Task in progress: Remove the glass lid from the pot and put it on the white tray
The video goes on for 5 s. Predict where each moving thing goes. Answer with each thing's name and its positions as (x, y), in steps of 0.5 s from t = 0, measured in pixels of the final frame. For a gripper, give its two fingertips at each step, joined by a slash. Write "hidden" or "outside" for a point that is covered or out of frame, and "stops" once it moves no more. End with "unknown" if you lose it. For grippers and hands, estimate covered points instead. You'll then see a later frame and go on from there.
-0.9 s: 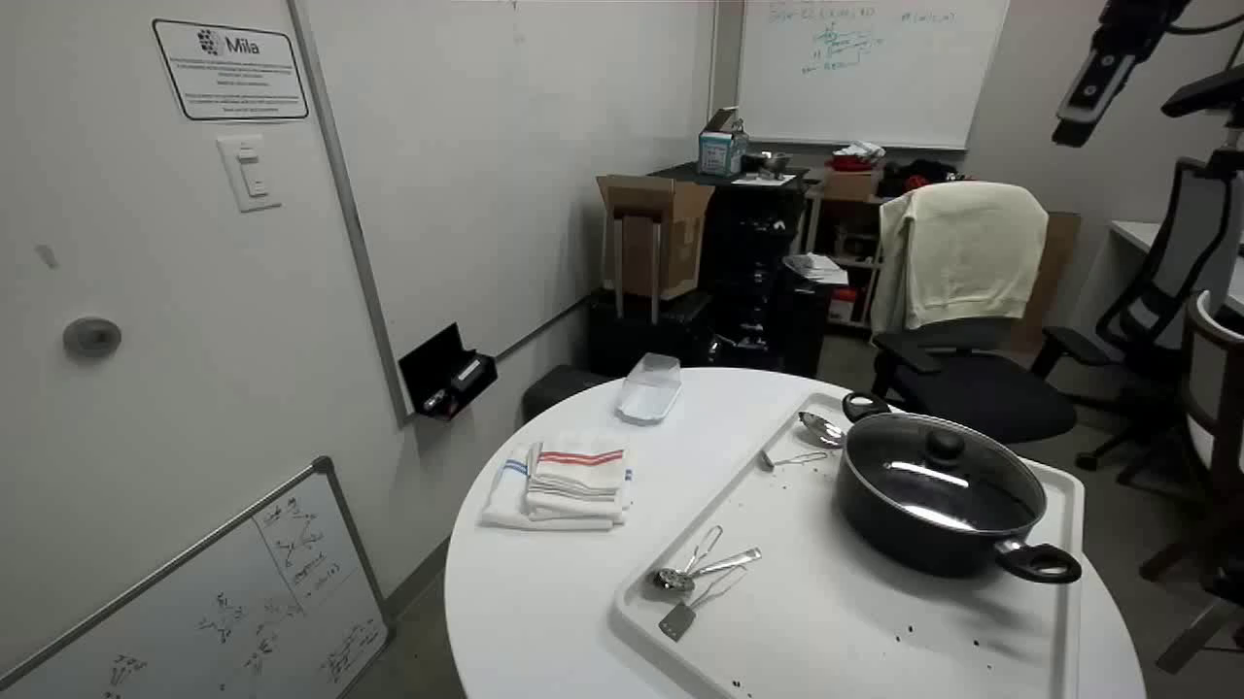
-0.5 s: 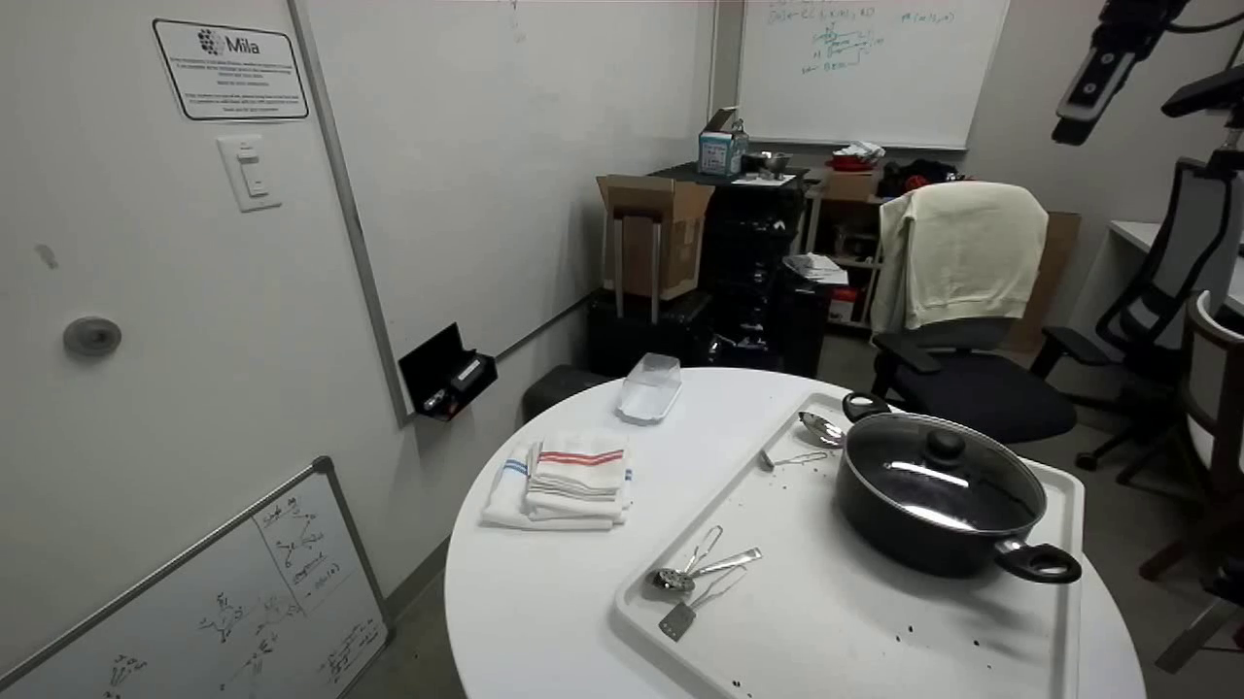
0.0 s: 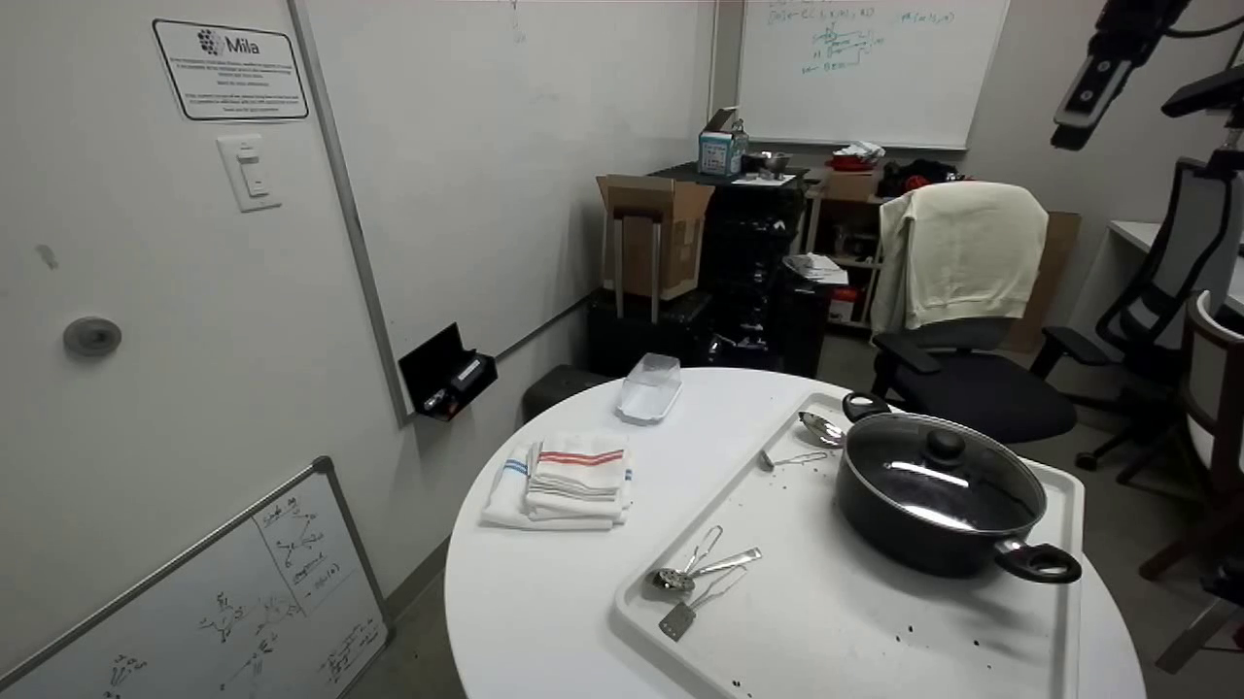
gripper: (1061, 148)/(1064, 129) (1032, 211)/(1013, 213) (1020, 291)/(981, 311) (1027, 354)/(981, 376) (1016, 389)/(969, 408) (1000, 415)/(949, 430) (983, 424)/(930, 436) (975, 432)/(924, 446) (960, 440)/(924, 450) (951, 441)/(925, 449) (955, 432)/(928, 440)

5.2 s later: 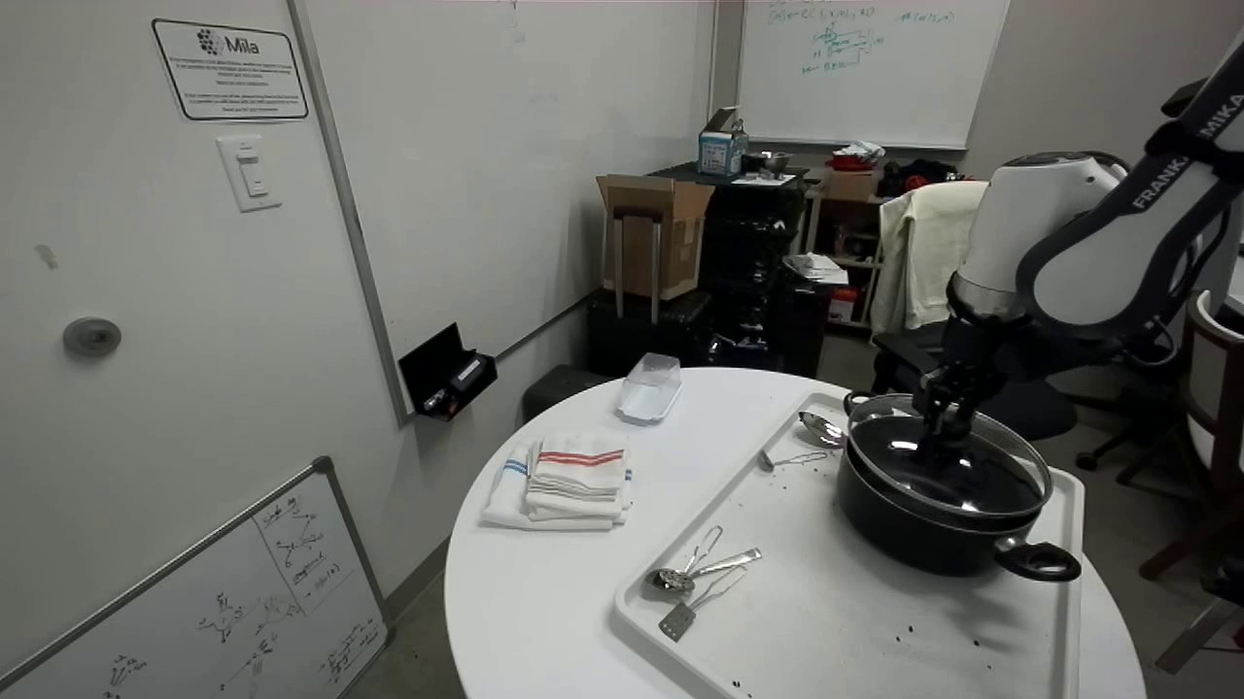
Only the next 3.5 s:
glass lid with black knob: (949, 452) (942, 465) (920, 506) (896, 566) (882, 616) (876, 638) (874, 646) (873, 652)
gripper: (957, 424)/(930, 432) (951, 430)/(926, 442) (920, 462)/(900, 482) (893, 515)/(874, 543) (878, 569)/(861, 601) (878, 598)/(858, 628) (876, 601)/(855, 629) (889, 579)/(850, 629)

